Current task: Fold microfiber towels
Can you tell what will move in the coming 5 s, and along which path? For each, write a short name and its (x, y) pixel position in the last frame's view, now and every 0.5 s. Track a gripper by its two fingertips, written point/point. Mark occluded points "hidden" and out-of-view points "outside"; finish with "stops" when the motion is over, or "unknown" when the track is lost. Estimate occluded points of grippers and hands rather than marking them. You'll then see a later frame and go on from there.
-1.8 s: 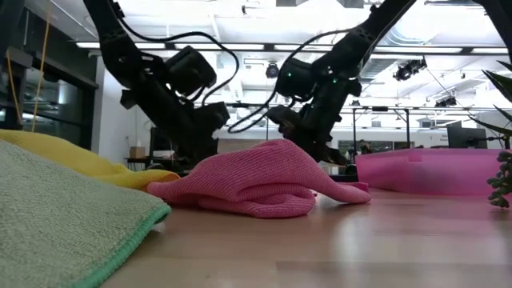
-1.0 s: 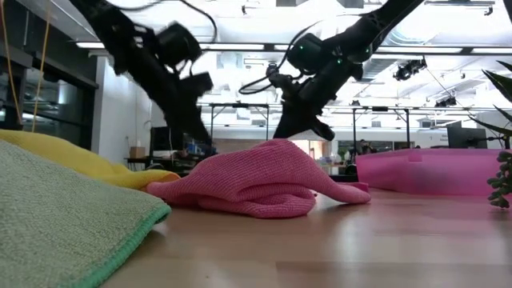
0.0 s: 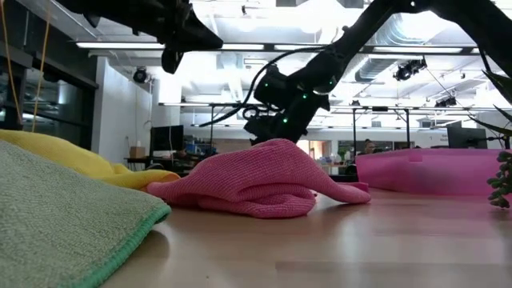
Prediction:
teal microfiber towel: hidden hidden hidden (290, 134) (334, 129) (406, 109) (405, 133) (398, 143) (375, 109) (371, 111) (385, 142)
robot's left gripper: (223, 46)/(223, 46) (220, 53)/(220, 53) (205, 68)/(205, 68) (200, 62)/(200, 62) (199, 63)/(199, 63) stops
robot's right gripper: (247, 182)/(258, 187) (268, 199)/(271, 199) (295, 180)/(295, 180) (293, 127)/(293, 127) (334, 116)/(334, 116) (408, 101)/(408, 101) (396, 132)/(396, 132) (405, 142)/(405, 142) (398, 135)/(398, 135) (392, 139)/(392, 139) (390, 146)/(390, 146)

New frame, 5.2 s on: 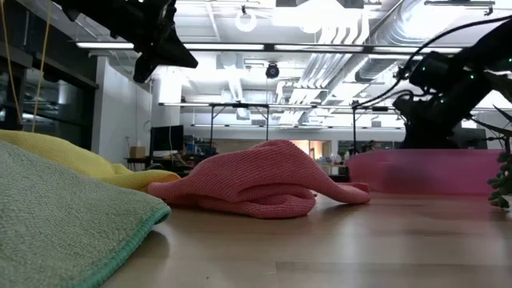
teal microfiber towel: (402, 171) (377, 148) (393, 161) (402, 167) (405, 169) (405, 169) (404, 168) (401, 165) (396, 164) (399, 162) (405, 164)
robot's right gripper: (397, 162)/(397, 162) (367, 121)/(367, 121) (386, 144)/(386, 144) (393, 162)/(393, 162) (385, 149)/(395, 155) (397, 141)/(402, 143) (404, 168)/(404, 168) (387, 165)/(387, 165) (399, 168)/(399, 168) (399, 162)/(399, 162) (419, 153)/(419, 153)

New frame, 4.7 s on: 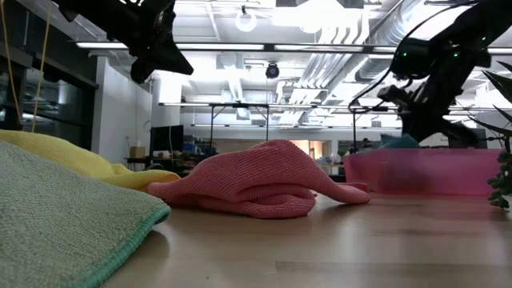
teal microfiber towel: (402, 161) (406, 167) (410, 173) stops
robot's left gripper: (193, 73)/(193, 73) (192, 73)/(192, 73) (191, 74)/(191, 74) (190, 76)/(190, 76) (190, 76)/(190, 76) (190, 76)/(190, 76) (196, 65)/(196, 65) (195, 40)/(195, 38) (200, 18)/(200, 14) (197, 28)/(197, 19) (123, 48)/(105, 16)
robot's right gripper: (400, 152)/(400, 152) (420, 147)/(420, 147) (411, 166)/(411, 166) (408, 168)/(408, 168) (382, 130)/(382, 130) (390, 169)/(390, 169) (339, 75)/(339, 75) (309, 38)/(309, 38) (306, 33)/(306, 33) (294, 32)/(296, 43) (285, 36)/(289, 52)

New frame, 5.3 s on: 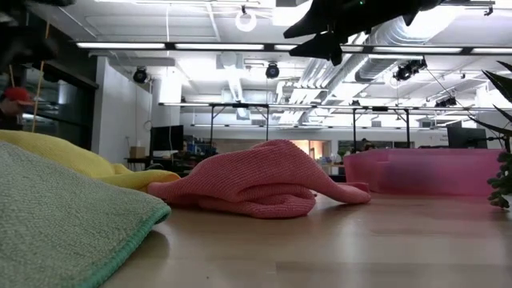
yellow microfiber towel: (68, 162) (68, 162) (68, 162) (65, 162) (53, 155) (142, 139) (188, 137) (187, 158) (182, 171) stops
robot's left gripper: outside outside outside outside outside (163, 39)/(163, 39) (213, 42)/(213, 42) (206, 118)/(206, 118) (204, 148)/(204, 148) stops
robot's right gripper: (284, 37)/(289, 53) (286, 42)/(291, 58) (287, 44)/(293, 61) (287, 44)/(293, 62) (287, 43)/(293, 62) (287, 43)/(293, 61) (286, 43)/(293, 61) (283, 54)/(291, 72) (277, 134)/(279, 136) (270, 184)/(265, 164) (259, 180)/(257, 161)

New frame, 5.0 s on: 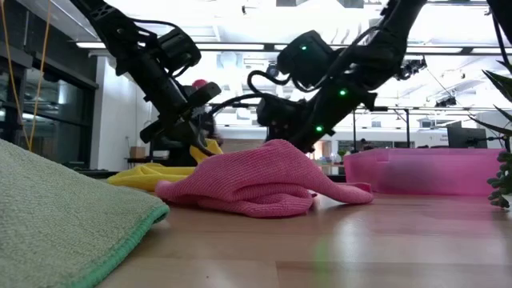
yellow microfiber towel: (182, 172) (182, 172) (186, 171) (192, 168) (195, 167) (197, 165) (198, 164) (206, 151) (219, 130) (227, 103) (226, 92)
robot's left gripper: (205, 148)/(205, 148) (205, 148)/(205, 148) (205, 148)/(205, 148) (204, 148)/(205, 148) (204, 148)/(204, 148) (204, 148)/(204, 148) (203, 148)/(203, 148) (205, 140)/(205, 140) (194, 72)/(194, 71) (171, 45)/(171, 45) (175, 27)/(175, 27)
robot's right gripper: (259, 180)/(257, 161) (247, 177)/(246, 159) (247, 162)/(249, 155) (256, 146)/(257, 144) (257, 131)/(258, 130) (252, 121)/(254, 121) (247, 115)/(249, 115) (248, 108)/(248, 108) (272, 62)/(272, 62) (280, 46)/(280, 46) (285, 27)/(285, 27)

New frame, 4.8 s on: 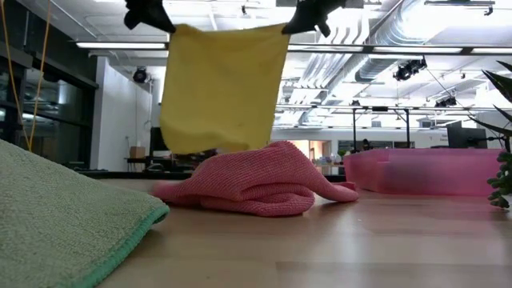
yellow microfiber towel: (223, 89) (230, 98) (237, 107) (244, 117) (241, 127) (235, 136) (228, 145) (225, 151) (223, 156) (220, 165) (219, 172)
robot's left gripper: (174, 32)/(174, 32) (172, 45)/(172, 45) (177, 55)/(177, 55) (187, 70)/(187, 70) (185, 56)/(185, 56) (162, 91)/(162, 91) (129, 121)/(129, 121) (106, 125)/(106, 125) (147, 128)/(147, 128) (164, 151)/(164, 151) (172, 162)/(172, 162)
robot's right gripper: (282, 33)/(282, 33) (289, 31)/(289, 31) (295, 41)/(295, 41) (300, 51)/(300, 51) (295, 51)/(295, 51) (290, 56)/(290, 56) (297, 107)/(297, 107) (315, 117)/(315, 117) (305, 129)/(305, 129) (293, 152)/(293, 152) (298, 156)/(298, 156)

